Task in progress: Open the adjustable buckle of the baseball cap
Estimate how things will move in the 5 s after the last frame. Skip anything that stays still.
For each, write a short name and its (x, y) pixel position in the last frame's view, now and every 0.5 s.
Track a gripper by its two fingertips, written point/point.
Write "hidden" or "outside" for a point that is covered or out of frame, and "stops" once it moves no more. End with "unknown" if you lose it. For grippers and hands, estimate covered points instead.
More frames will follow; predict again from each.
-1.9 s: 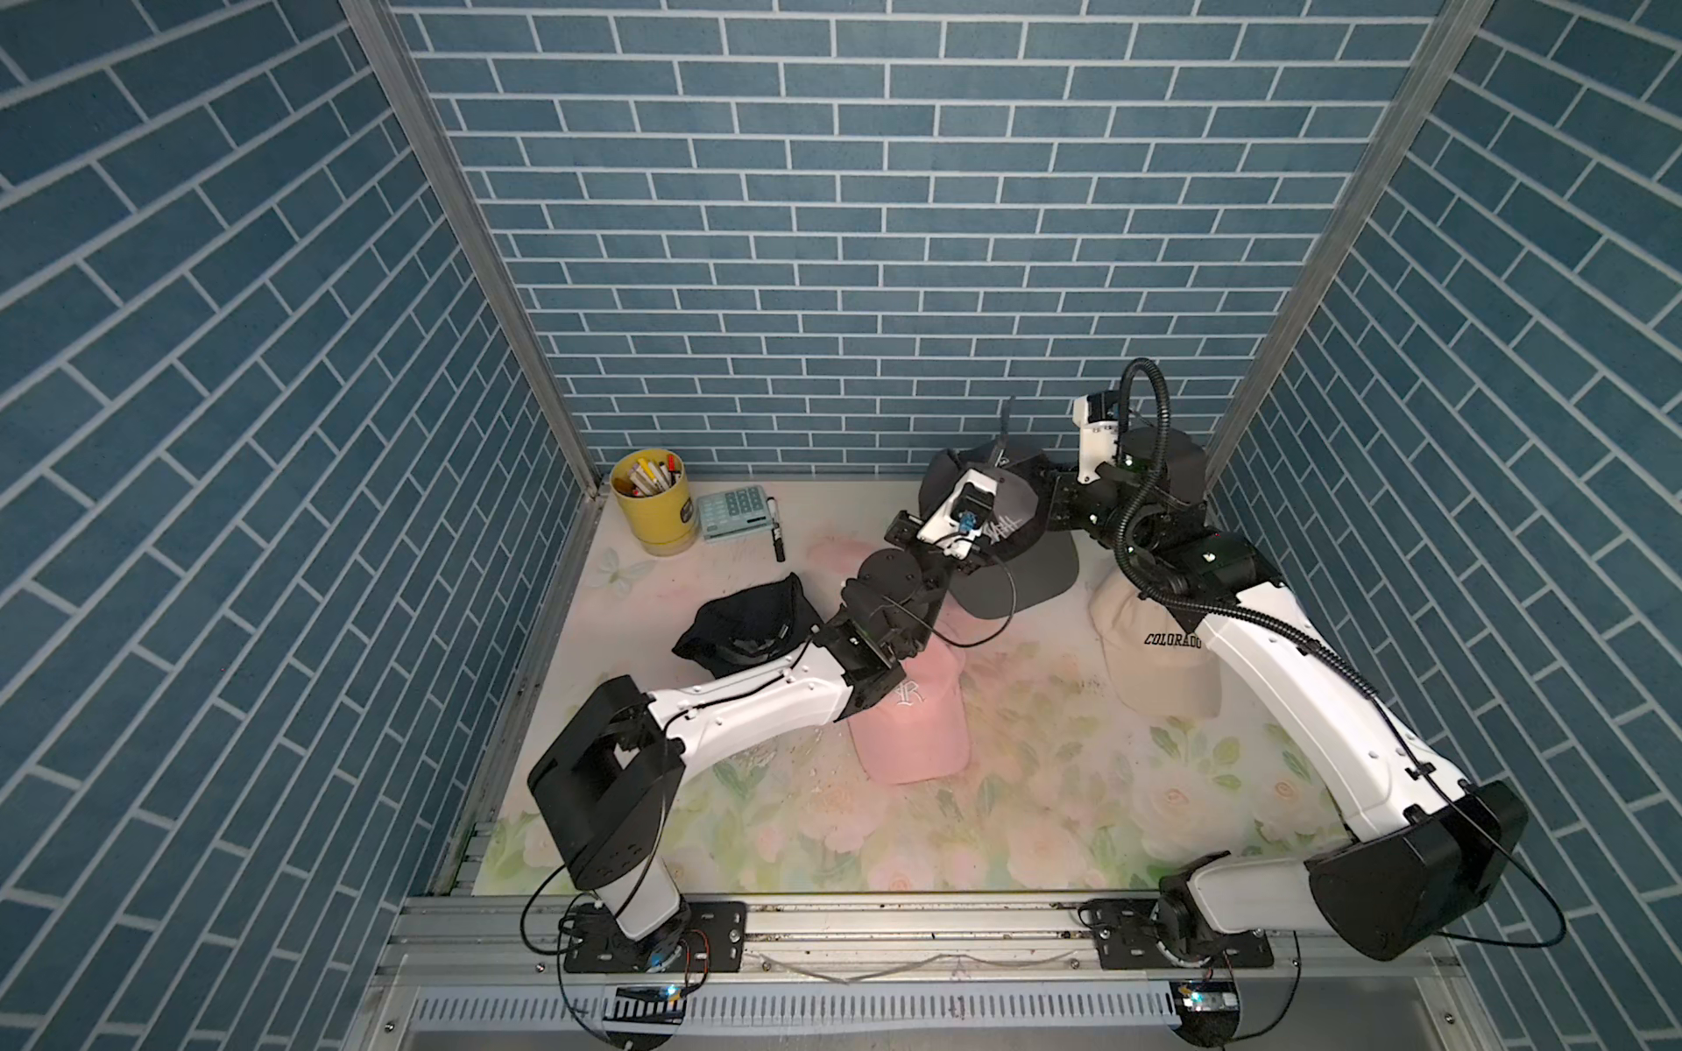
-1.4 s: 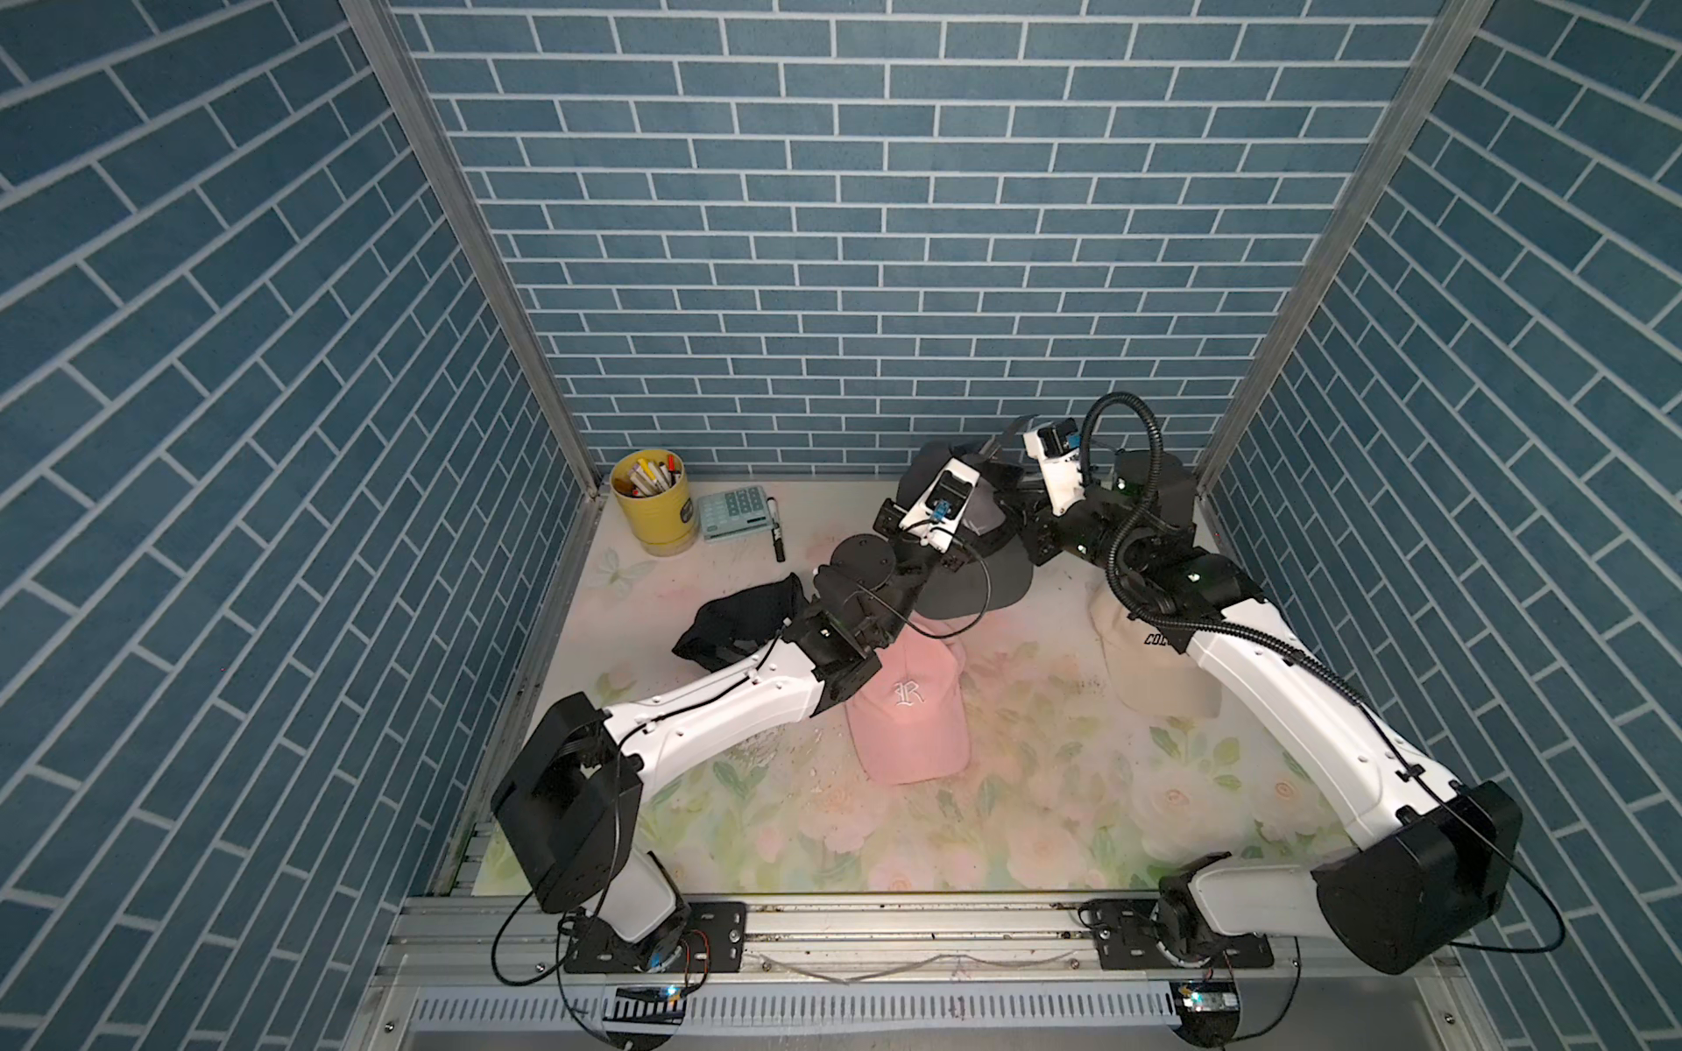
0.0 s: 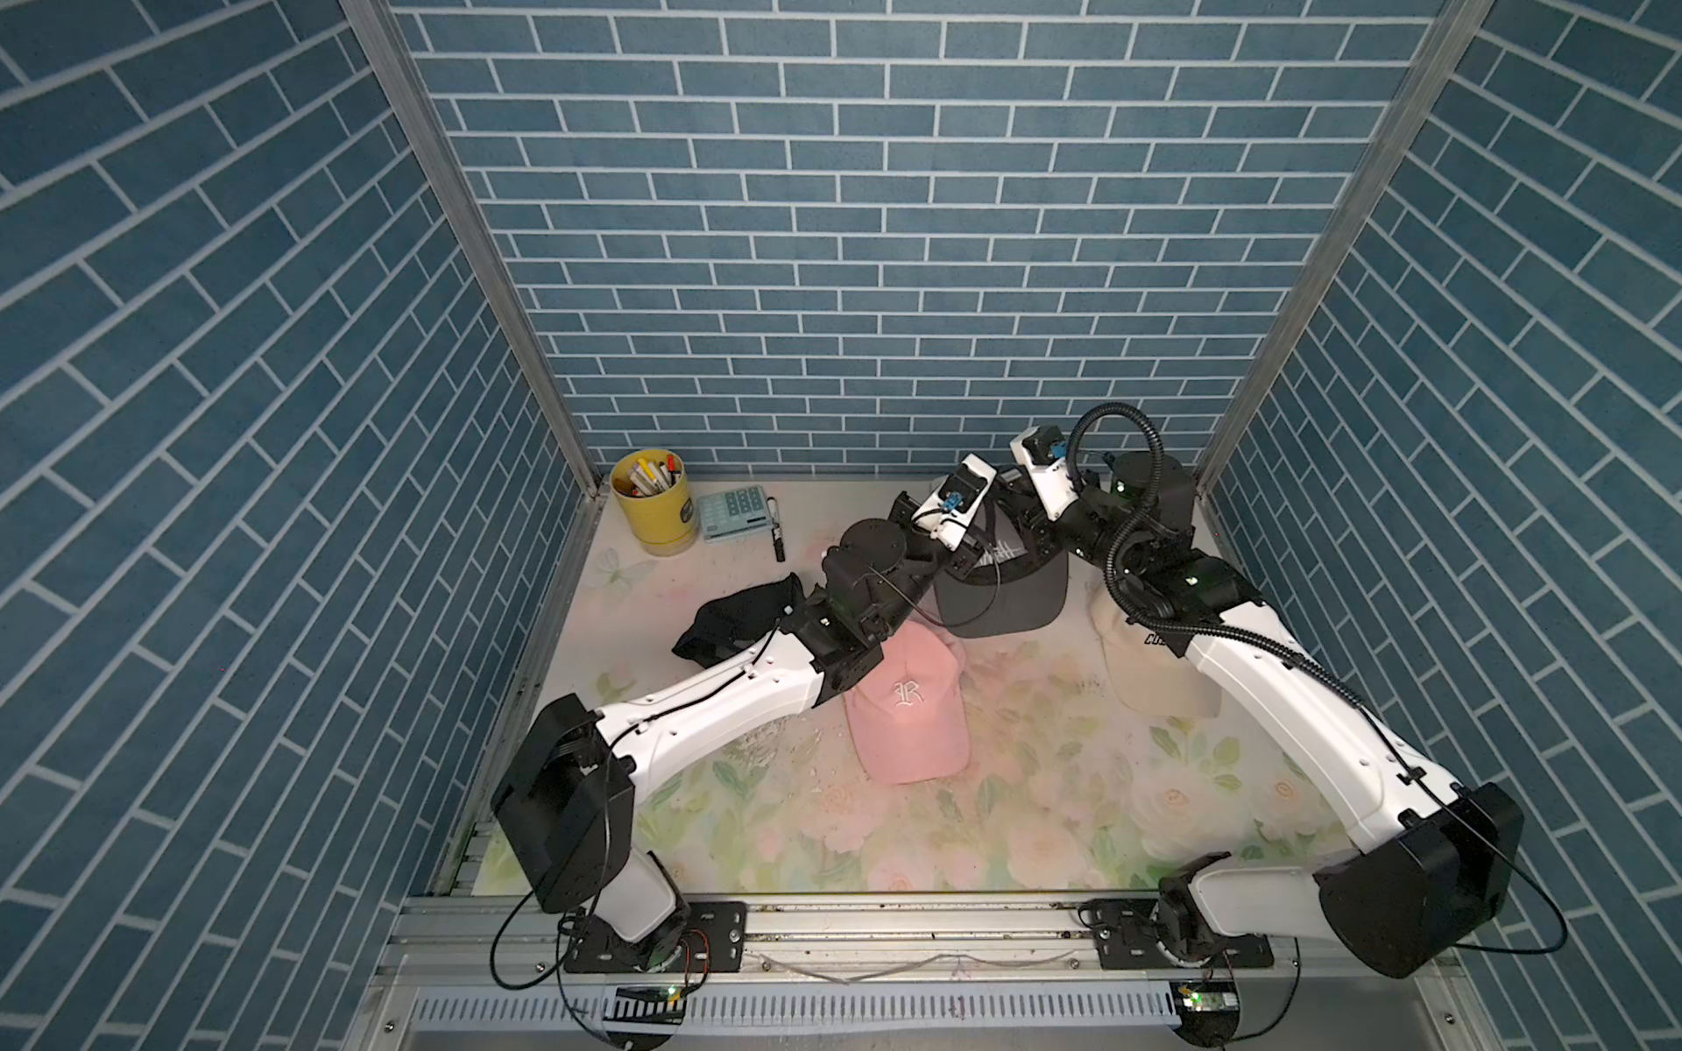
dark gray cap with white logo: (993, 554) (1005, 553) (1012, 554) (1035, 549) (1051, 545) (1050, 547) (1059, 549) (1067, 563) (1052, 589) (1038, 610) (1046, 610)
robot's left gripper: (982, 476)/(983, 476) (989, 484)/(990, 484) (975, 522)/(975, 522) (902, 473)/(960, 499) (1005, 567)/(1046, 614) (1024, 583)/(1059, 612) (1029, 593)/(1032, 595) (1021, 568)/(1023, 569) (1021, 610)/(1022, 610) (1003, 639)/(1017, 625) (1000, 619)/(1049, 587)
robot's right gripper: (994, 493)/(1011, 479) (1014, 469)/(1014, 469) (1038, 460)/(1038, 460) (1067, 454)/(1067, 454) (1097, 449)/(1098, 449) (1097, 461)/(1097, 461) (1074, 458)/(1116, 472) (1117, 424)/(1177, 441) (1100, 435)/(1160, 446) (1089, 460)/(1148, 468) (1096, 465)/(1155, 475)

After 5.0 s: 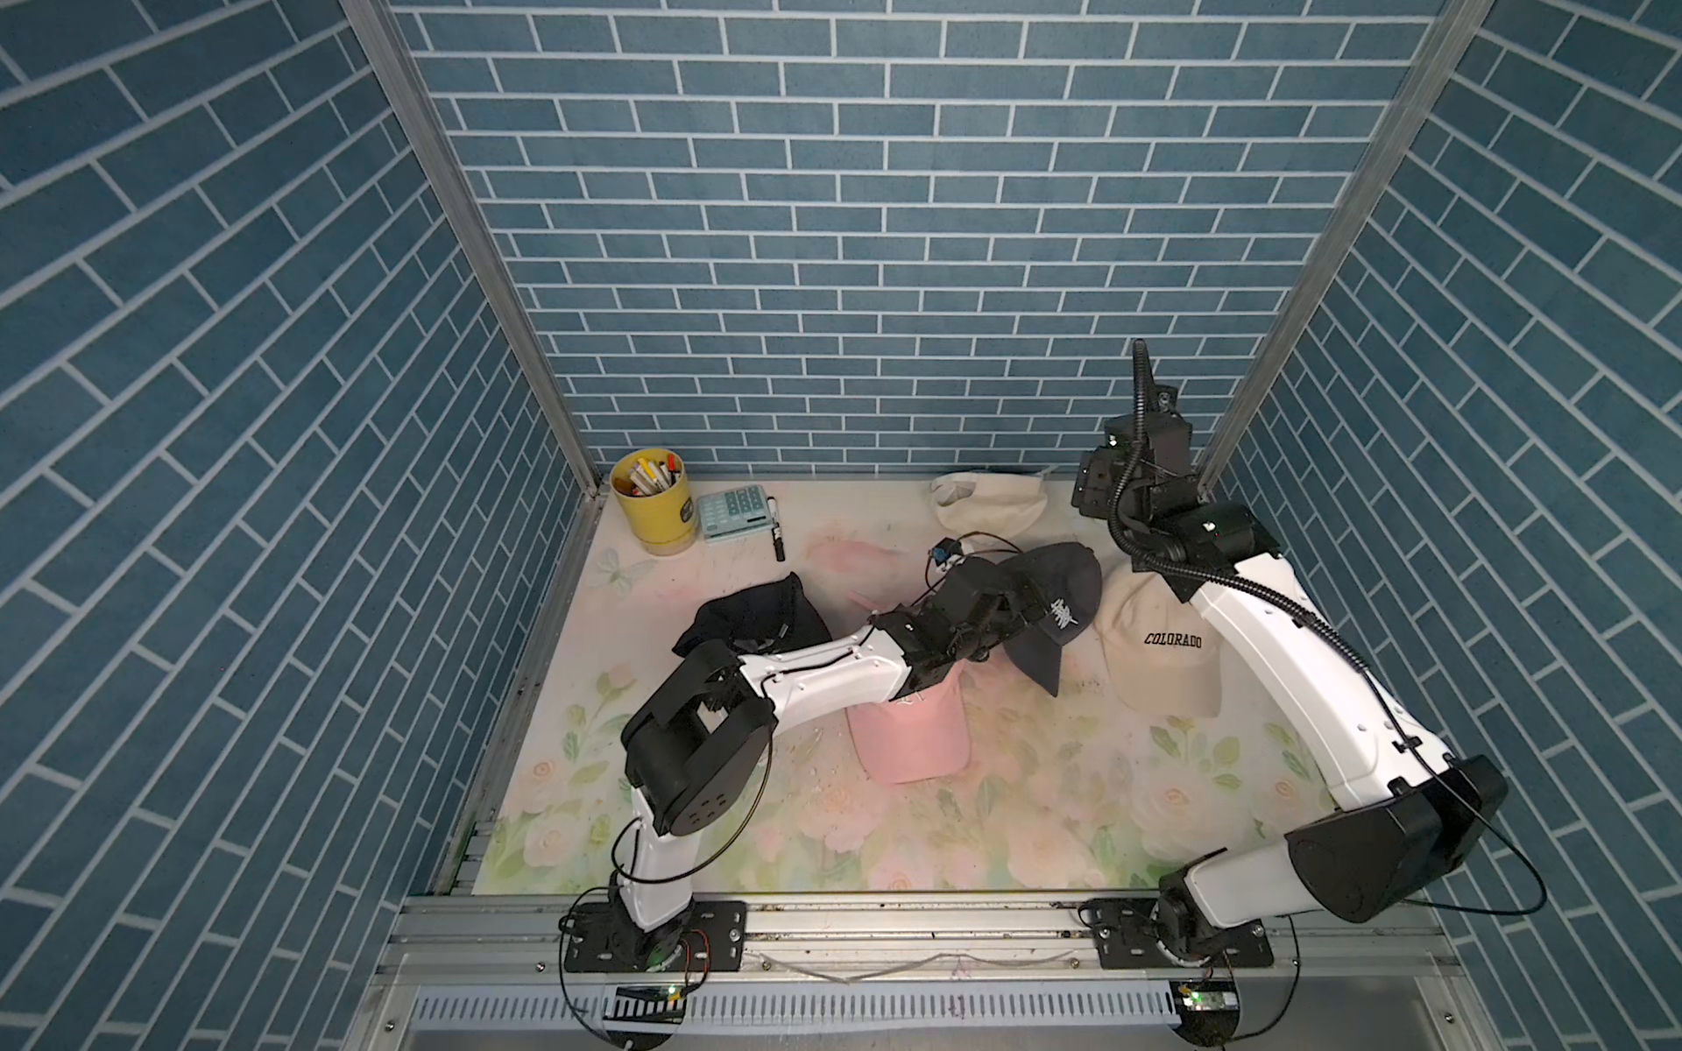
dark navy cap: (757, 644) (757, 644) (757, 644) (757, 644) (757, 644) (771, 590) (837, 517) (890, 543) (912, 535) stops
robot's left gripper: (998, 622)/(1048, 590) (974, 649)/(1034, 624) (837, 547)/(905, 531) (655, 570)/(722, 543) (654, 558)/(722, 539) (668, 497)/(734, 489) (749, 448)/(798, 471) (830, 475)/(861, 520) (860, 504)/(885, 566) (864, 506)/(882, 549) (877, 483)/(897, 516)
robot's right gripper: (1096, 466)/(1155, 476) (1100, 483)/(1159, 494) (965, 515)/(1006, 503) (827, 617)/(849, 600) (807, 626)/(814, 619) (804, 604)/(804, 604) (877, 496)/(878, 496) (934, 523)/(935, 523) (948, 518)/(949, 518) stops

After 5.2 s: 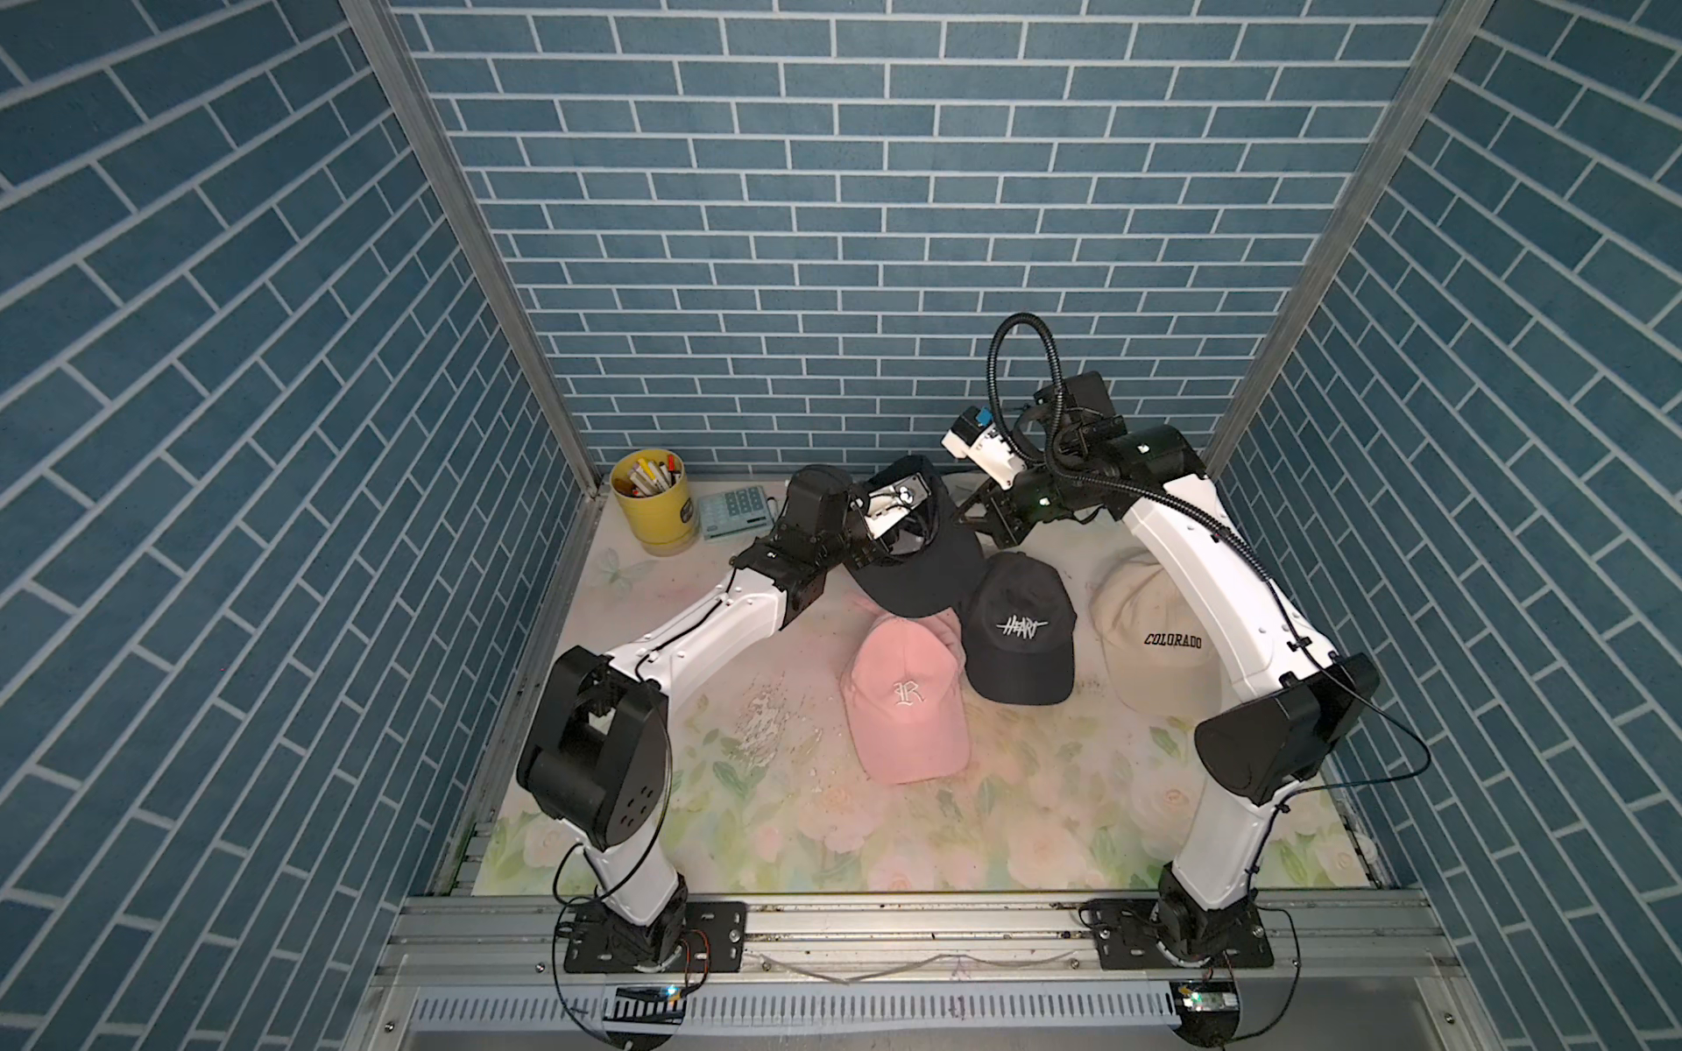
dark navy cap: (917, 536) (922, 539) (916, 528) (910, 518) (904, 507) (928, 514) (951, 525) (929, 543) stops
robot's left gripper: (880, 491)/(897, 517) (891, 497)/(893, 500) (900, 464)/(902, 466) (898, 439)/(900, 441) (892, 433)/(894, 434) (879, 437)/(906, 460) (887, 402)/(919, 442) (951, 443)/(967, 480) (971, 456)/(982, 489) (972, 469)/(979, 492) (969, 477)/(973, 487)
robot's right gripper: (952, 522)/(953, 522) (972, 526)/(972, 526) (968, 518)/(982, 507) (957, 492)/(976, 475) (960, 469)/(964, 466) (979, 442)/(979, 442) (973, 444)/(973, 444) (960, 463)/(960, 463) (956, 467)/(956, 467) stops

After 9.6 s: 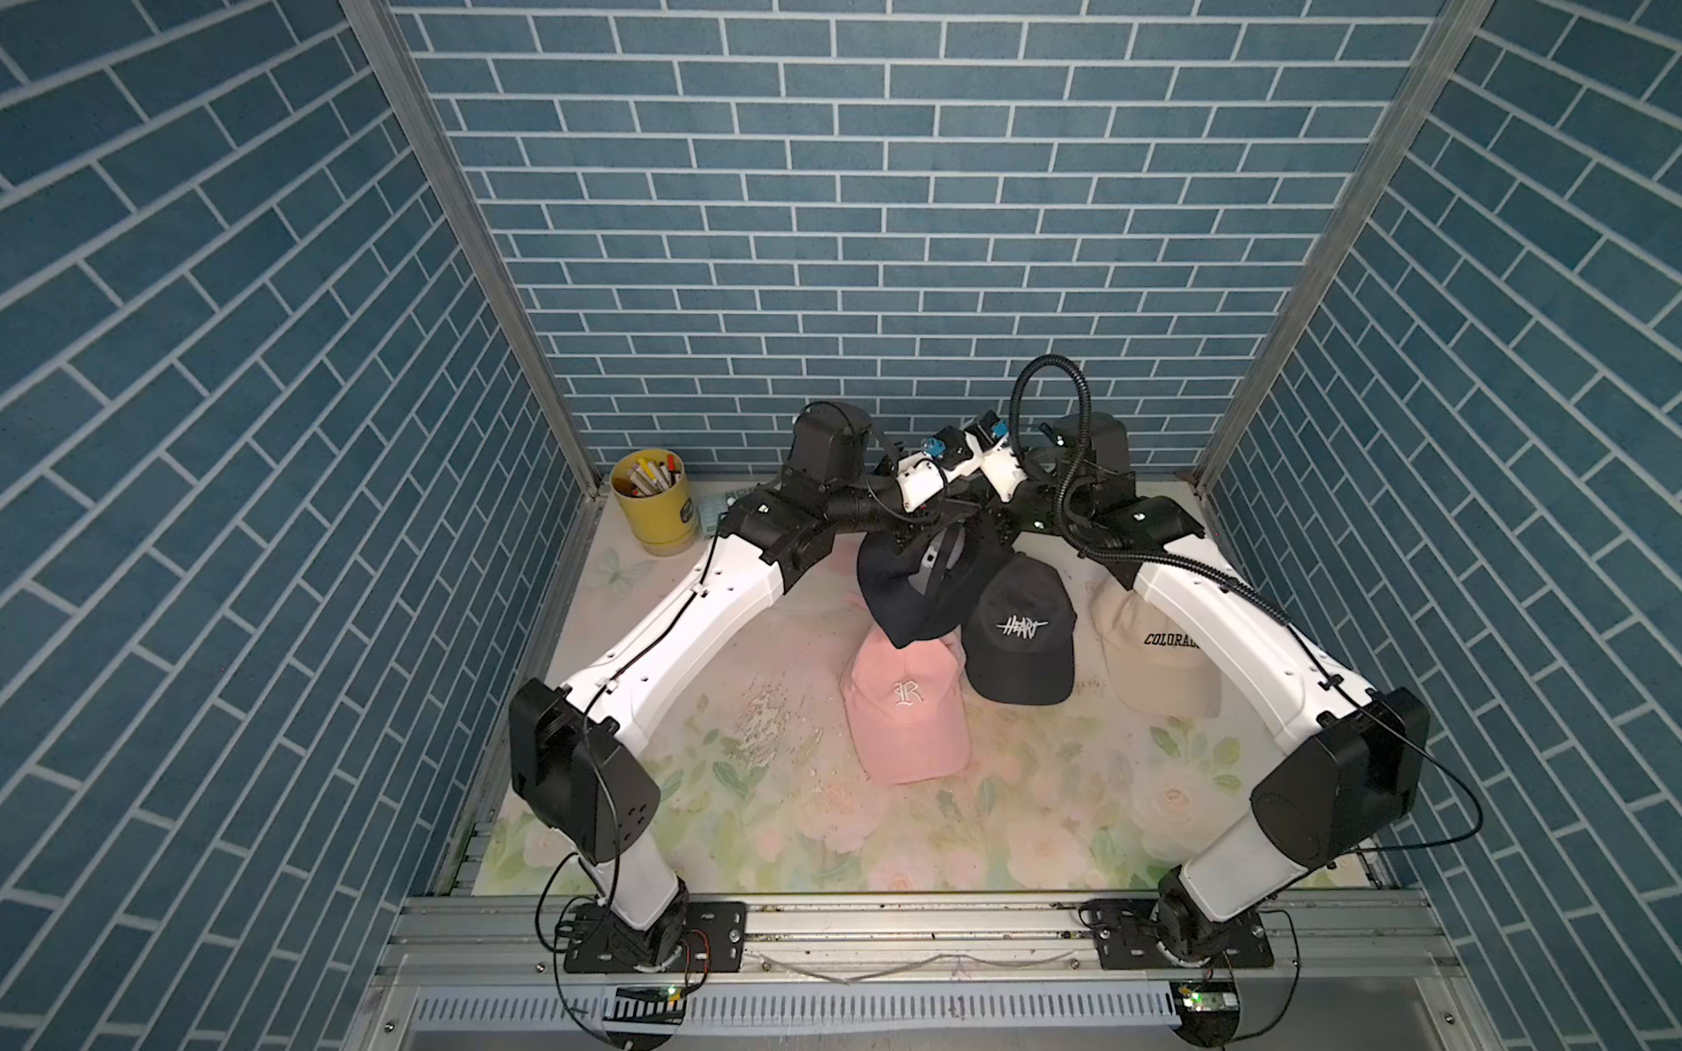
dark navy cap: (928, 562) (931, 555) (935, 548) (948, 538) (939, 551) (930, 563) (932, 562) (936, 555) (939, 556) (942, 548) (952, 524)
robot's left gripper: (967, 487)/(975, 508) (969, 495)/(972, 501) (968, 504)/(969, 506) (944, 516)/(945, 517) (942, 480)/(952, 500) (959, 488)/(968, 510) (961, 494)/(966, 506) (962, 495)/(966, 506) (964, 495)/(965, 496) (960, 497)/(961, 499) (958, 508)/(958, 509)

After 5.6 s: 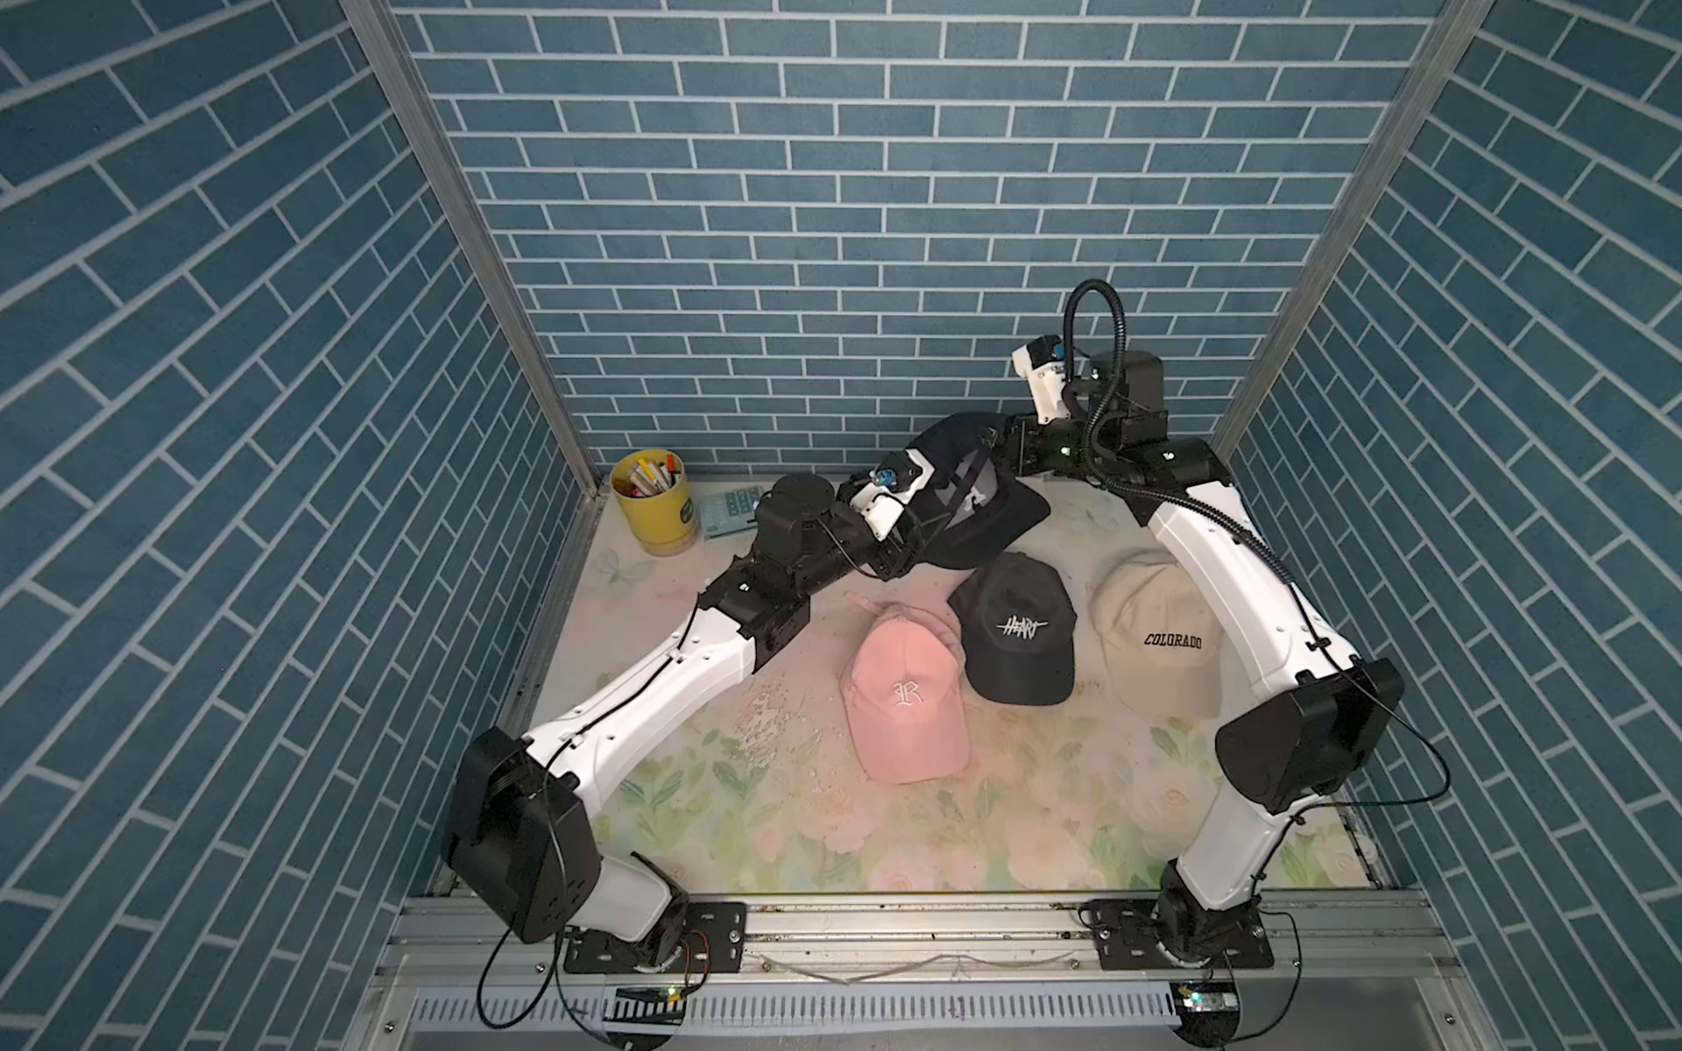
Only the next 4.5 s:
dark navy cap: (964, 494) (955, 488) (939, 492) (924, 511) (946, 525) (933, 531) (937, 533) (962, 502) (925, 483) (912, 494)
robot's left gripper: (914, 479)/(948, 518) (937, 458)/(981, 493) (937, 445)/(954, 452) (945, 452)/(946, 453) (944, 449)/(946, 451) (950, 462)/(952, 463) (955, 471)/(957, 472) (888, 464)/(915, 480) (840, 498)/(912, 520) (897, 548)/(964, 572)
robot's right gripper: (978, 434)/(978, 434) (970, 425)/(970, 425) (961, 436)/(961, 437) (943, 446)/(947, 446) (940, 463)/(956, 452) (947, 457)/(955, 451) (959, 454)/(960, 453) (983, 431)/(984, 430) (958, 407)/(960, 407) (936, 409)/(938, 409)

